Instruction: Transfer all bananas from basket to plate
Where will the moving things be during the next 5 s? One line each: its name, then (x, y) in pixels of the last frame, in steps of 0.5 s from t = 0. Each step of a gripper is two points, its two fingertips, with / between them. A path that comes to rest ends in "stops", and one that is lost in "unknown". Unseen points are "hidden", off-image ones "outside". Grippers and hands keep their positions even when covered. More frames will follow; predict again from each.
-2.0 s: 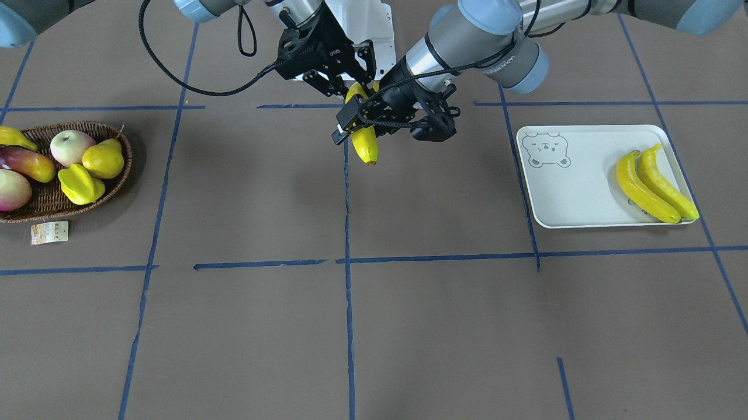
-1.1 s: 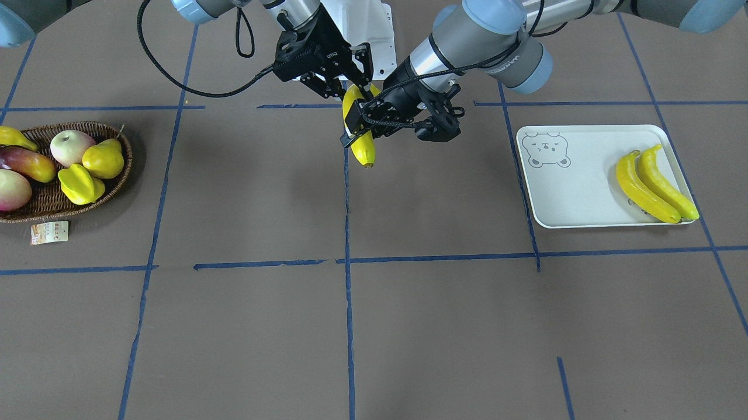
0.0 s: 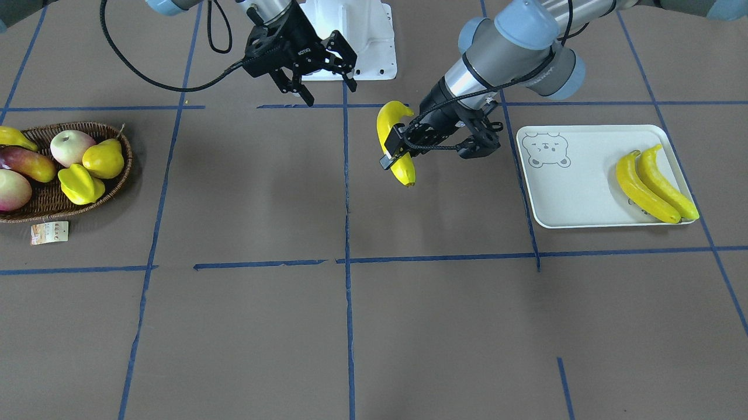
yellow banana: (394, 142) (432, 149) (471, 155) (518, 165) (574, 178) (630, 191) (638, 194) (638, 195) (633, 196) stops
robot's left gripper: (393, 165)/(381, 166) (436, 187)/(423, 190) (499, 183)/(488, 191) (576, 180)/(567, 189) (606, 192)/(597, 200) (640, 211)/(632, 220) (652, 215)/(645, 224) (654, 210)/(646, 223) (631, 180)/(614, 199) (577, 168)/(555, 178) (551, 166)/(526, 174)
robot's right gripper: (354, 90)/(315, 103) (301, 103)/(258, 108) (234, 105)/(184, 106) (160, 105)/(106, 108) (118, 101)/(62, 108) (102, 99)/(46, 107) (102, 98)/(46, 106) (102, 98)/(46, 106) (95, 96)/(38, 104) (35, 80)/outside outside

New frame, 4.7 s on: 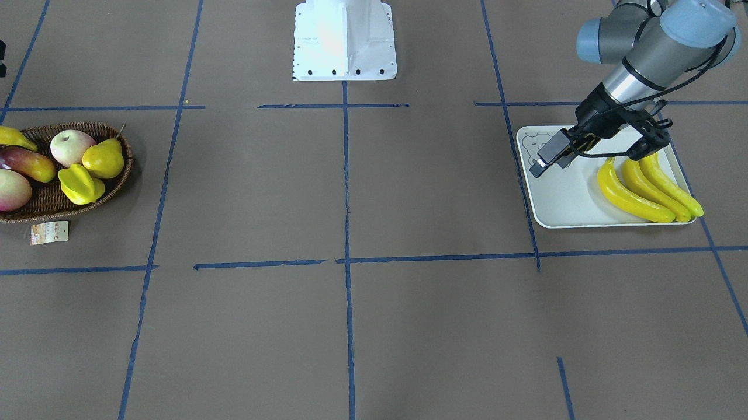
robot's left gripper: (558, 167)/(533, 175) (548, 166)/(522, 173) (545, 165)/(519, 171) (541, 162)/(515, 168) (533, 164)/(506, 169) stops
robot's right gripper: (3, 73)/outside outside outside outside outside outside (1, 144)/outside (8, 150)/outside (9, 150)/(3, 140) (3, 145)/outside outside

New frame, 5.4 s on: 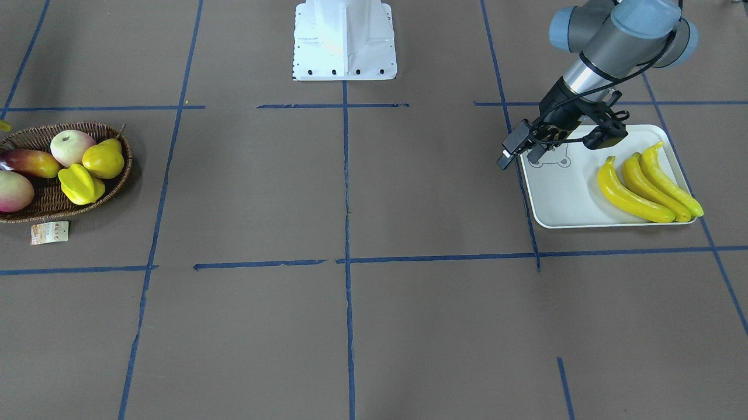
yellow banana: (1, 125) (83, 140) (166, 154) (248, 169) (327, 164) (367, 158) (374, 152) (383, 153) (393, 156) (440, 174) (497, 175)
robot's left gripper: (528, 162)/(500, 167) (513, 163)/(484, 165) (490, 163)/(460, 163) (459, 153)/(428, 151) (420, 143)/(390, 144) (400, 150)/(370, 155) (393, 158)/(364, 165) (382, 164)/(365, 168) (385, 169)/(374, 171) (446, 195)/(438, 200) (523, 208)/(517, 215)
robot's right gripper: outside (13, 136)/(4, 136) (138, 148)/(126, 152) (258, 136)/(244, 143) (347, 129)/(333, 138) (375, 120)/(362, 129) (379, 115)/(366, 125) (381, 113)/(367, 123) (386, 102)/(359, 123) (372, 99)/(336, 119) (321, 121)/(279, 128)

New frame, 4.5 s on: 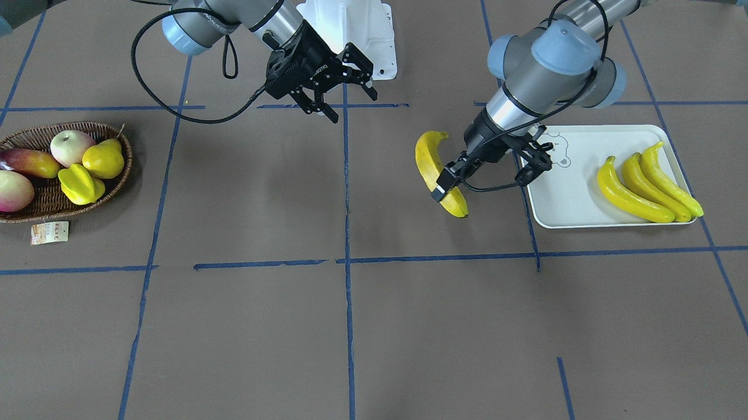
yellow banana: (436, 174) (493, 175) (551, 176) (596, 178) (596, 183) (595, 188) stops
robot's left gripper: (441, 193)/(433, 198) (518, 207)/(512, 215) (592, 194)/(585, 201) (609, 195)/(603, 203) (624, 191)/(607, 209) (672, 182)/(641, 192) (730, 167)/(688, 164) outside/(740, 131) outside outside outside
robot's right gripper: (374, 98)/(338, 119) (325, 119)/(284, 127) (253, 133)/(207, 139) (165, 139)/(115, 147) (106, 140)/(53, 150) (40, 136)/outside outside outside outside stops

